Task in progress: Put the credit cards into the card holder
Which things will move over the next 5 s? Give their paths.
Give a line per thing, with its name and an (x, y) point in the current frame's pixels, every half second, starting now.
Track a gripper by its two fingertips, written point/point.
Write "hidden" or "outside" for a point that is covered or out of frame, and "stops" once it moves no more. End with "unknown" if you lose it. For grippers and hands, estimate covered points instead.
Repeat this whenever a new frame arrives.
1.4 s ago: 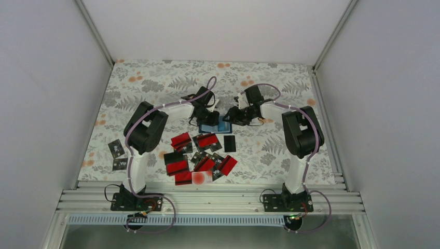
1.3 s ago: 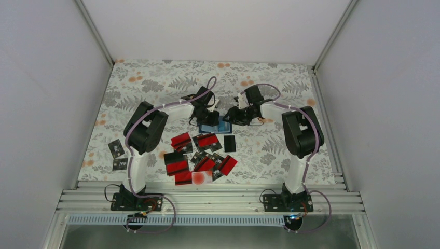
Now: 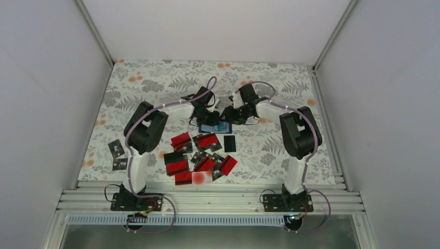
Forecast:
robot's left gripper: (218, 124)/(218, 124) (218, 124)/(218, 124) (218, 124)/(218, 124) (217, 124)/(217, 124) (215, 123)/(215, 123) (211, 115)/(212, 115) (198, 116)/(199, 116) (189, 121)/(195, 121) (188, 137)/(197, 139) (195, 154)/(205, 158) (191, 173)/(198, 175)
robot's right gripper: (219, 120)/(225, 121) (218, 120)/(225, 121) (218, 120)/(226, 121) (218, 122)/(222, 122) (216, 123)/(221, 123) (212, 121)/(218, 121) (202, 118)/(207, 119) (204, 116)/(209, 116) (221, 138)/(229, 138) (224, 155)/(233, 156) (207, 168)/(214, 167)

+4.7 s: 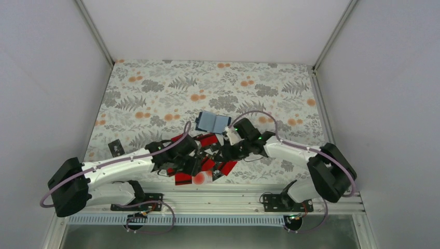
white card with red circles: (202, 177) (202, 177) (202, 177) (201, 177) (201, 177) (201, 177) (200, 176) (199, 171) (210, 145) (214, 131) (212, 130)
robot's left gripper: (190, 166)/(200, 170) (190, 170)/(197, 172) (195, 168)/(201, 170) (197, 168)/(202, 170) (196, 172)/(201, 173) (198, 172)/(203, 174) (198, 172)/(203, 173) (196, 170)/(201, 171) (193, 137)/(200, 139) (192, 118)/(199, 121) (202, 121)/(205, 125)
robot's right gripper: (215, 159)/(222, 159) (209, 175)/(218, 175) (208, 185)/(217, 189) (204, 180)/(211, 186) (203, 179)/(210, 186) (204, 179)/(209, 184) (205, 175)/(207, 177) (206, 171)/(206, 171) (214, 150)/(214, 150) (224, 131)/(224, 131) (221, 130)/(221, 129)

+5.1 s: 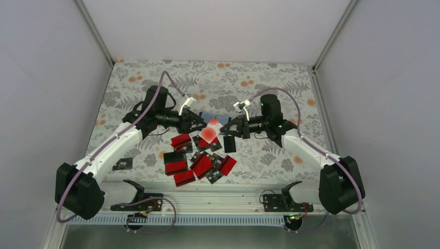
white card with red circles: (211, 130) (211, 127) (214, 110) (215, 104) (221, 103) (224, 117) (222, 124) (220, 124) stops
robot's left gripper: (203, 121)/(206, 125) (206, 123)/(206, 124) (208, 108)/(208, 108) (210, 102)/(210, 102) (208, 100)/(210, 100) (201, 111)/(205, 111) (203, 114)/(206, 115) (202, 118)/(205, 118) stops
robot's right gripper: (221, 130)/(221, 129) (220, 127)/(220, 125) (219, 120)/(221, 119) (219, 108)/(219, 108) (220, 104)/(220, 104) (228, 125)/(228, 126) (222, 125)/(222, 126) (221, 126)/(221, 126) stops

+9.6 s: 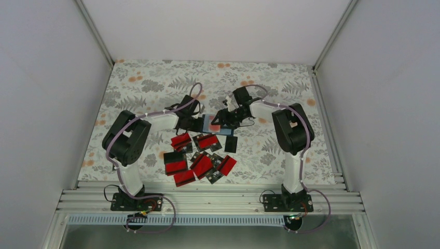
robot's left gripper: (200, 126)/(201, 127) (200, 127)/(201, 127) (203, 127)/(204, 127) (203, 126)/(204, 127) (197, 124)/(199, 124) (188, 126)/(192, 127) (186, 140)/(196, 142) (188, 153)/(203, 159) (192, 160)/(207, 167) (189, 165)/(204, 172) (190, 164)/(202, 170)
robot's right gripper: (212, 124)/(221, 127) (215, 123)/(224, 126) (209, 122)/(220, 124) (207, 123)/(219, 124) (207, 123)/(222, 124) (212, 118)/(228, 118) (221, 129)/(237, 130) (226, 135)/(243, 137) (227, 141)/(244, 144) (229, 143)/(246, 147) (231, 146)/(247, 149)

